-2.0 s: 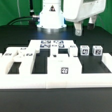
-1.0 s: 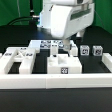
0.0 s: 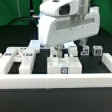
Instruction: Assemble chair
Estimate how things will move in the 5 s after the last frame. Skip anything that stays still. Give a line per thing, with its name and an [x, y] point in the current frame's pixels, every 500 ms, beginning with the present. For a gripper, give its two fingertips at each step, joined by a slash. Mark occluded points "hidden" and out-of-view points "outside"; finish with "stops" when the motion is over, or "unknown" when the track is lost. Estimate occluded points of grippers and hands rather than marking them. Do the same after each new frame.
white chair seat: [64, 65] [64, 65] [64, 65] [64, 65] [64, 65] [65, 66] [74, 68] [87, 69] [93, 69] stops
gripper: [62, 57]/[78, 52] [62, 57]/[82, 54] [66, 63]/[87, 61] [66, 67]/[86, 65] [73, 66]/[80, 65] [76, 66]/[77, 66] [88, 69]/[89, 69] [99, 71]/[100, 71] [106, 72]/[107, 71] [104, 71]/[107, 70] [94, 55]/outside

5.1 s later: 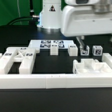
white chair seat: [94, 69] [94, 69] [94, 69] [94, 69] [94, 69] [94, 69] [94, 69] [94, 69] [94, 69] [96, 69] [96, 69]
gripper: [88, 51]/[109, 49] [77, 44]/[97, 42] [75, 42]/[94, 41] [68, 43]/[86, 42] [64, 43]/[82, 42] [63, 43]/[80, 42] [62, 47]/[80, 46] [62, 52]/[79, 51] [63, 50]/[80, 49] [63, 51]/[80, 50] [68, 51]/[75, 50]

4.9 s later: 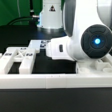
white chair leg: hidden hidden hidden hidden [80, 41] [87, 38] [93, 40] [102, 44] [108, 49] [109, 54] [110, 56]
gripper: [67, 51]/[75, 50] [68, 46]/[76, 46] [69, 43]/[77, 43] [73, 40]/[81, 39] [75, 41]/[83, 41] [83, 34]/[92, 33] [91, 35]/[100, 34] [95, 38]/[105, 38] [106, 43]/outside [105, 47]/outside [107, 50]/outside

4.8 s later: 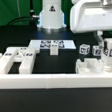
white chair seat: [96, 69] [97, 69] [97, 69] [97, 69] [97, 69] [97, 69] [97, 69] [96, 69] [97, 69] [98, 69] [99, 69]
white chair leg: [110, 55] [111, 58] [111, 59] [110, 58] [110, 58] [110, 58] [110, 58] [110, 58] [111, 59] [111, 59] [111, 59]
gripper: [106, 48]/outside [108, 53]/outside [108, 54]/outside [101, 50]/outside [97, 37]/outside [96, 41]/outside [100, 50]/outside [103, 53]/outside [107, 52]/outside [109, 51]/outside [109, 51]/outside

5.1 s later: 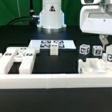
gripper: [109, 51]/outside [110, 51]/outside [102, 50]/outside [102, 51]/outside [103, 52]/outside [109, 52]/outside [109, 50]/outside [111, 50]/outside [110, 50]/outside [103, 49]/outside [105, 50]/outside

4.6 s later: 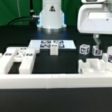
gripper: [103, 49]/outside [105, 50]/outside [106, 52]/outside [110, 51]/outside [110, 50]/outside [111, 50]/outside outside [104, 48]/outside [103, 49]/outside [104, 51]/outside [108, 52]/outside

